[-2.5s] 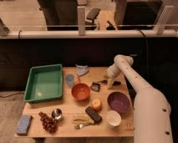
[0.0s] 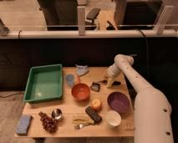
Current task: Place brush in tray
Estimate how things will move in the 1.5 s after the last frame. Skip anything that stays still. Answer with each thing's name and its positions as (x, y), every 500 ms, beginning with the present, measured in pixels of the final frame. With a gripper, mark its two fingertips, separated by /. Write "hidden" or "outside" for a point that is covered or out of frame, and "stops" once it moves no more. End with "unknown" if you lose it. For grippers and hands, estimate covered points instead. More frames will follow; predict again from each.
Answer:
robot's right gripper: (106, 85)/(102, 72) (105, 82)/(103, 75) (105, 79)/(104, 79) (105, 78)/(105, 77)

